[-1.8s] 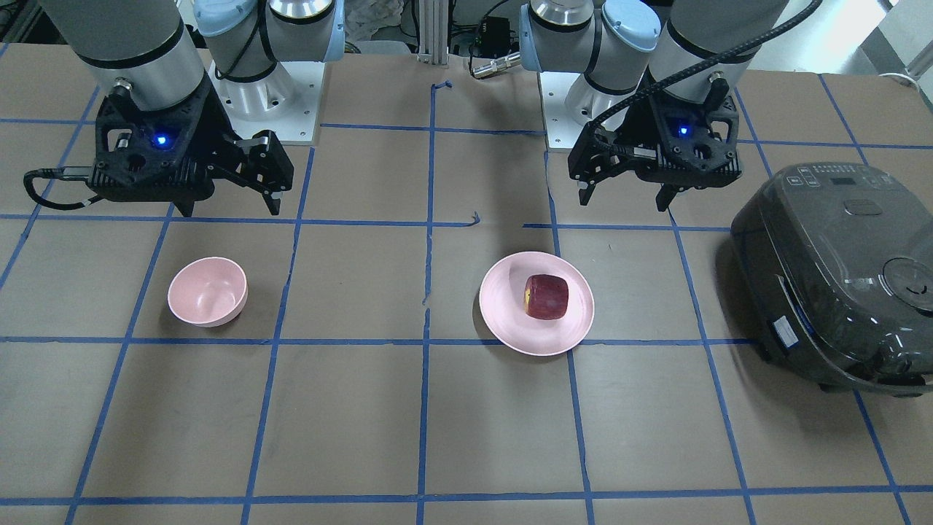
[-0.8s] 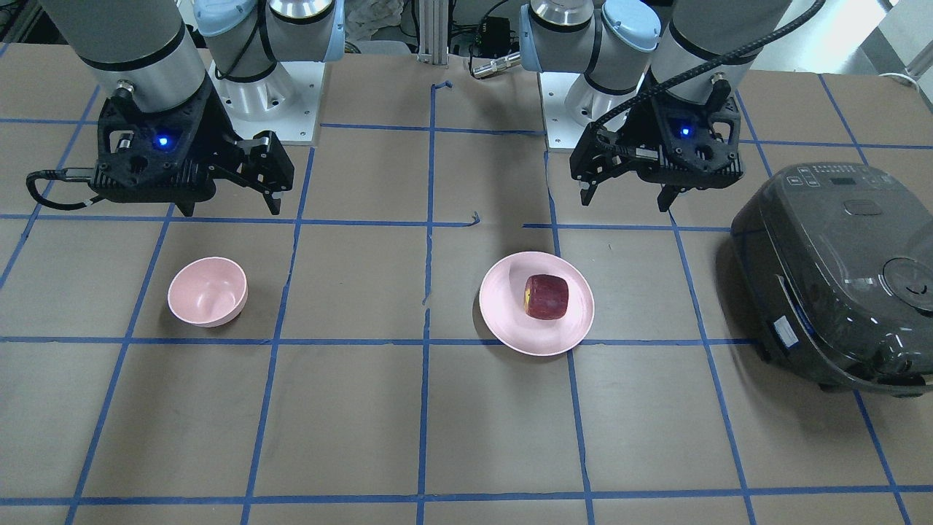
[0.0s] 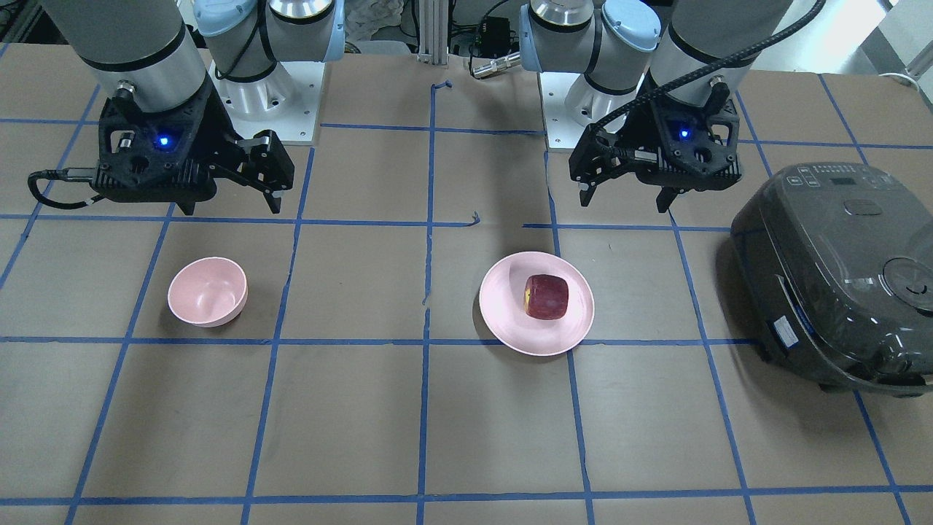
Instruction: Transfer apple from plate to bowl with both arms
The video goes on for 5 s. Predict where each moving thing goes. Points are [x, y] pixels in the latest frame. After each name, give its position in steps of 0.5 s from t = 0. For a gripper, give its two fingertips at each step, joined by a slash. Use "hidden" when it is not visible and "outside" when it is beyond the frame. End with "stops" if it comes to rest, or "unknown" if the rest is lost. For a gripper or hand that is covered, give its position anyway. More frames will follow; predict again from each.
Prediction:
small pink bowl: [207, 292] [207, 292] [207, 292] [207, 292] [207, 292] [207, 292] [207, 292] [207, 292] [206, 295] [204, 299] [253, 296]
robot's left gripper: [657, 207]/[587, 202] [656, 209]/[586, 205] [661, 207]/[590, 203] [661, 208]/[590, 204] [661, 210]/[590, 205] [645, 221]/[577, 217] [605, 275]/[546, 270] [580, 295]/[529, 290] [573, 299]/[524, 294] [559, 300]/[524, 296] [560, 305]/[522, 301]
robot's right gripper: [274, 206]/[196, 208] [275, 205]/[196, 207] [275, 206]/[197, 208] [275, 206]/[197, 208] [275, 206]/[197, 208] [273, 212]/[196, 214] [251, 264]/[189, 263] [204, 295]/[149, 293] [199, 307]/[157, 308] [179, 304]/[176, 304] [214, 311]/[211, 311]

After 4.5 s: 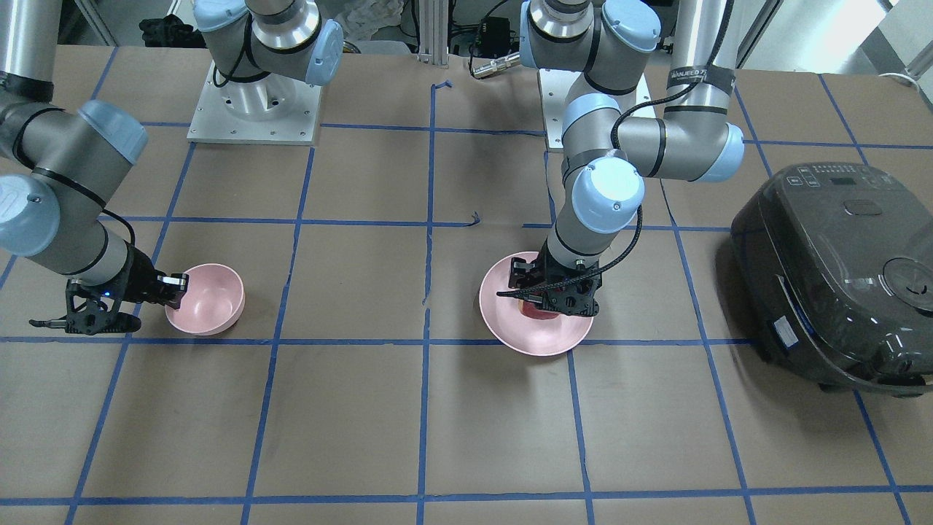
dark red apple: [542, 298] [532, 291] [521, 284] [504, 279] [457, 282] [410, 284] [373, 288] [355, 293] stops
small pink bowl: [204, 299] [256, 296] [307, 293] [350, 290] stops
robot's left gripper: [560, 300]/[524, 296] [560, 305]/[522, 301] [539, 290]/[500, 286] [528, 277]/[488, 273] [490, 271]/[452, 270] [434, 276]/[396, 276] [386, 284]/[346, 287] [371, 289]/[332, 291] [373, 293]/[334, 296] [380, 289]/[325, 290] [445, 279]/[388, 269]
robot's right gripper: [179, 304]/[176, 304] [218, 311]/[216, 311] [307, 298]/[304, 299] [327, 297]/[311, 299] [315, 258]/[256, 267] [278, 190]/[205, 196] [269, 179]/[191, 184] [262, 193]/[187, 185] stops

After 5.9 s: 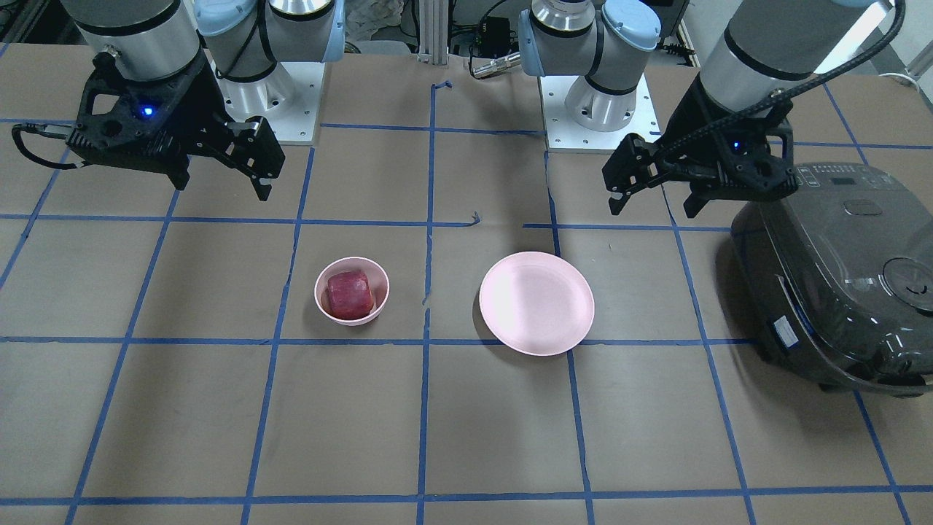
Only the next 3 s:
robot's left gripper: [684, 212]/[615, 210] [687, 192]/[615, 191] stops

